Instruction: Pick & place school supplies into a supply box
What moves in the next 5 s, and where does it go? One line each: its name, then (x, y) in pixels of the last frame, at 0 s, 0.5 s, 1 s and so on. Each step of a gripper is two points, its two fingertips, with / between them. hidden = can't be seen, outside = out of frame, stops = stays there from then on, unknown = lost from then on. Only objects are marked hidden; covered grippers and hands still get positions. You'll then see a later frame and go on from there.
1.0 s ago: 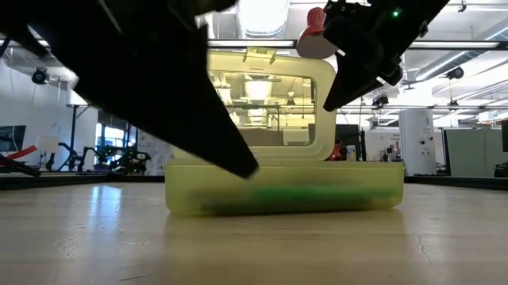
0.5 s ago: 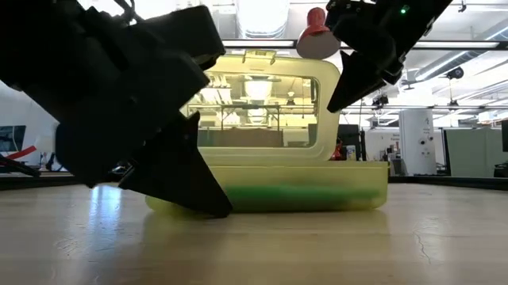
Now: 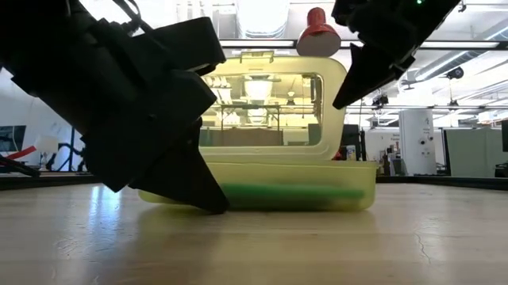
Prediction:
translucent yellow-green supply box: (255, 143) (257, 143) (259, 143) (260, 142) (260, 142) (259, 152) (268, 179) (260, 176) stops
robot's left gripper: (228, 198)/(228, 198) (233, 189)/(233, 189) (237, 184)/(237, 184) (235, 182)/(235, 182) (234, 183)/(234, 183) (207, 208)/(207, 208) (186, 203)/(186, 203) (150, 158)/(150, 158) (160, 83)/(160, 83) (168, 26)/(168, 26) (166, 25)/(166, 25)
robot's right gripper: (337, 107)/(338, 107) (352, 107)/(352, 108) (356, 101)/(353, 109) (405, 111)/(405, 118) (336, 100)/(341, 106) (271, 111)/(272, 111) (259, 160)/(259, 161) (262, 126)/(263, 126) (351, 72)/(352, 72) outside outside

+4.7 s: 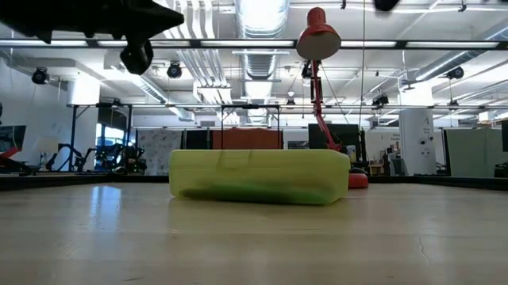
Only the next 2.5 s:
robot's left gripper: (180, 15)/(180, 15) (156, 38)/(156, 38) (135, 74)/(135, 74) (135, 94)/(135, 94) (133, 129)/(133, 129) (125, 158)/(125, 158)
robot's right gripper: outside (379, 14)/(379, 14) (400, 51)/(400, 51) (399, 76)/(398, 77) stops

